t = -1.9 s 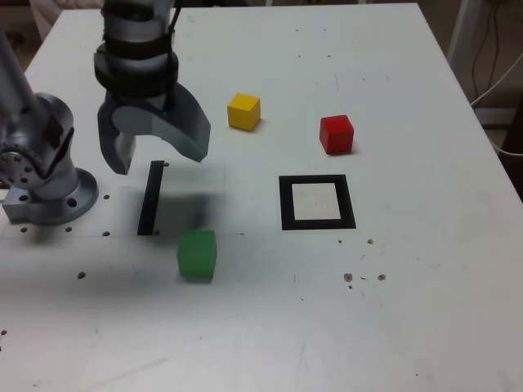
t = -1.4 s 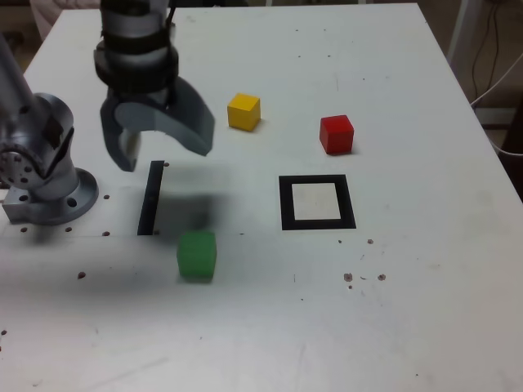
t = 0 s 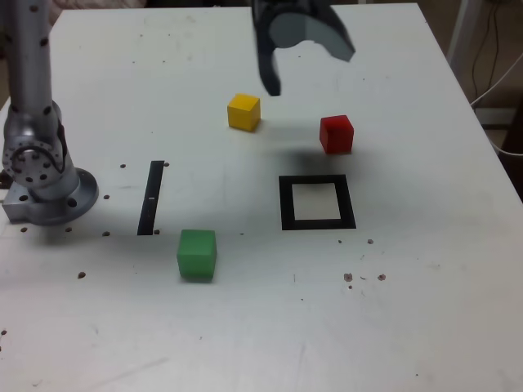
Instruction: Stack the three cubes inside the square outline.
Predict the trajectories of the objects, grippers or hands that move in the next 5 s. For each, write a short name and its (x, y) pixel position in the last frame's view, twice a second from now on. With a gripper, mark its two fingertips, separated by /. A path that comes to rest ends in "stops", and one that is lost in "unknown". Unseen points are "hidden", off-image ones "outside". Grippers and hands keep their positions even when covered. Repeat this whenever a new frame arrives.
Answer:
red cube: (337, 135) (337, 135) (337, 135) (337, 135) (337, 134) (337, 135) (331, 135) (325, 129) (316, 129) (313, 146) (314, 167)
gripper: (349, 79)/(279, 85) (364, 109)/(300, 108) (363, 127)/(306, 123) (371, 134)/(316, 131) (363, 141)/(323, 139) (344, 143)/(323, 142) (341, 143)/(320, 142) (335, 126)/(316, 125) (321, 139)/(304, 139) (323, 156)/(304, 156) (317, 179)/(299, 178)

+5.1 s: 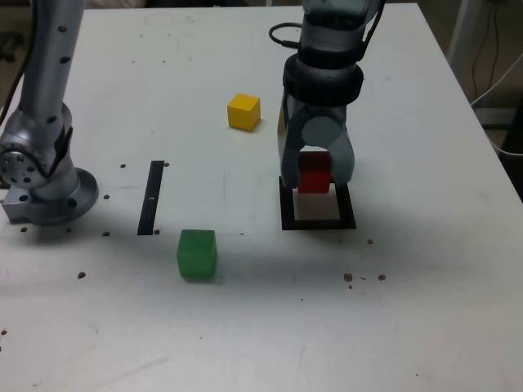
red cube: (315, 172) (319, 185) (315, 193) stops
gripper: (319, 182)/(301, 180) (328, 194)/(306, 193) (354, 198)/(297, 194) (363, 194)/(294, 188) (356, 148)/(283, 149) (315, 120)/(246, 113) (264, 82)/(203, 69) (257, 104)/(201, 88) (266, 124)/(215, 106) (261, 122)/(226, 111) (256, 131)/(232, 123)

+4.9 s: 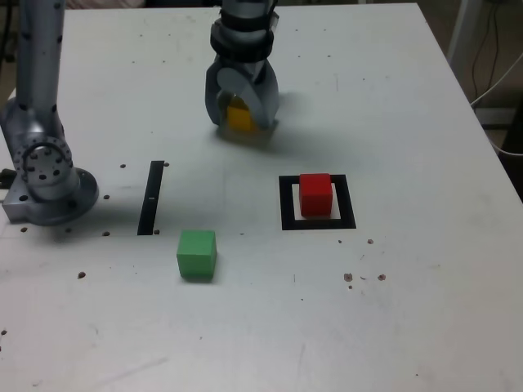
yellow cube: (243, 113) (241, 110) (247, 107) (253, 103) (275, 133) (297, 163) (316, 166) (314, 166) (316, 171) stops
gripper: (259, 132)/(231, 123) (253, 127)/(232, 121) (259, 124)/(238, 118) (268, 120)/(245, 118) (292, 150)/(266, 150) (314, 185)/(287, 182) (334, 184)/(308, 182) (329, 185)/(299, 182) (350, 191)/(301, 185) (368, 190)/(296, 181) (354, 175)/(277, 168)

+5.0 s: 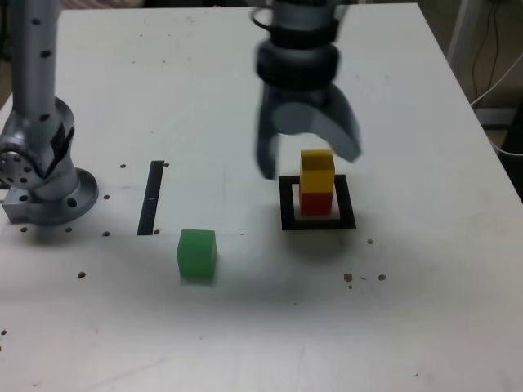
green cube: (197, 254) (197, 254) (197, 254) (197, 254) (197, 254) (197, 254) (197, 254) (196, 253) (193, 252) (191, 243) (208, 225)
gripper: (354, 175)/(277, 168) (269, 167)/(189, 155) (256, 190)/(173, 185) (250, 228)/(169, 219) (239, 270)/(162, 256) (241, 263)/(168, 249) (243, 260)/(178, 248) (224, 260)/(176, 250) (205, 256)/(183, 252) (194, 247)/(178, 244) (208, 246)/(190, 242)

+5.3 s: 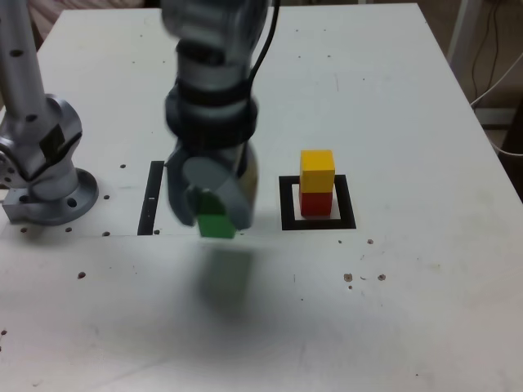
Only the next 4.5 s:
green cube: (217, 215) (253, 159) (284, 134) (315, 141) (320, 148) stops
gripper: (222, 221)/(204, 217) (263, 159)/(244, 157) (294, 138)/(276, 136) (322, 145)/(303, 144) (330, 154)/(309, 153) (331, 157)/(303, 155) (377, 152)/(300, 146) (367, 149)/(290, 143) (333, 136)/(252, 131) (248, 150)/(172, 140)

